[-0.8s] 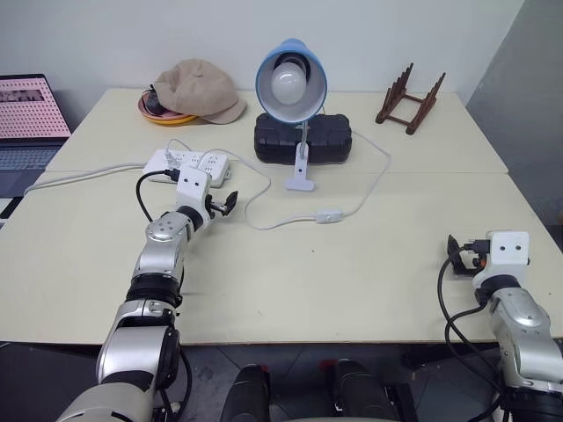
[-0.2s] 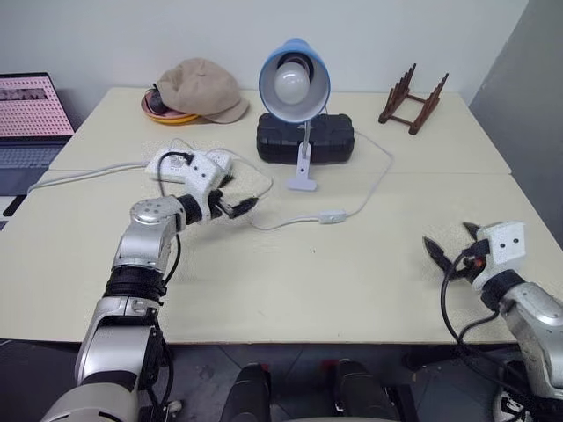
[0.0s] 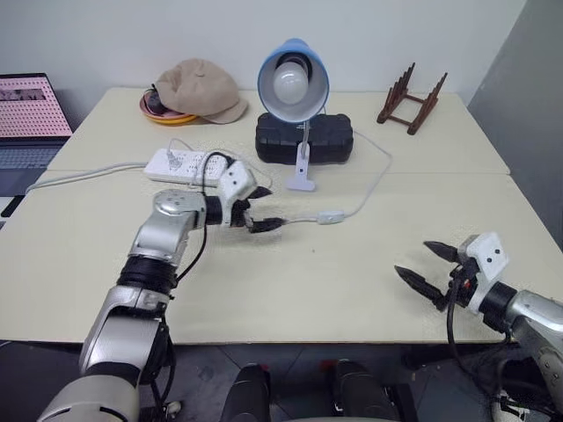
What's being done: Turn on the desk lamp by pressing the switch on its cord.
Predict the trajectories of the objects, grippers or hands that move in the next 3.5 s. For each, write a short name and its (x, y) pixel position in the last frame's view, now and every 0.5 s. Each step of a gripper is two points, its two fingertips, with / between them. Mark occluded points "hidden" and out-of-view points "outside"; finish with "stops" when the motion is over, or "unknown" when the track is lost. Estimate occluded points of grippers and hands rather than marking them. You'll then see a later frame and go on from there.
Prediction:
white inline cord switch: (330, 216) (330, 216) (333, 217) (340, 211) (358, 215) (363, 216) (364, 214) (361, 210)
left gripper: (286, 221)/(272, 193) (324, 241)/(318, 211) (328, 223)/(325, 210) (334, 214)/(329, 207) (347, 218)/(344, 214) (352, 218)/(350, 215) (353, 217)/(349, 214) (350, 214)/(347, 212)
right gripper: (394, 266)/(423, 243) (387, 279)/(419, 258) (390, 275)/(424, 256) (378, 261)/(410, 247) (360, 217)/(368, 217) (356, 201)/(360, 205) (353, 211)/(358, 213) (354, 223)/(359, 225)

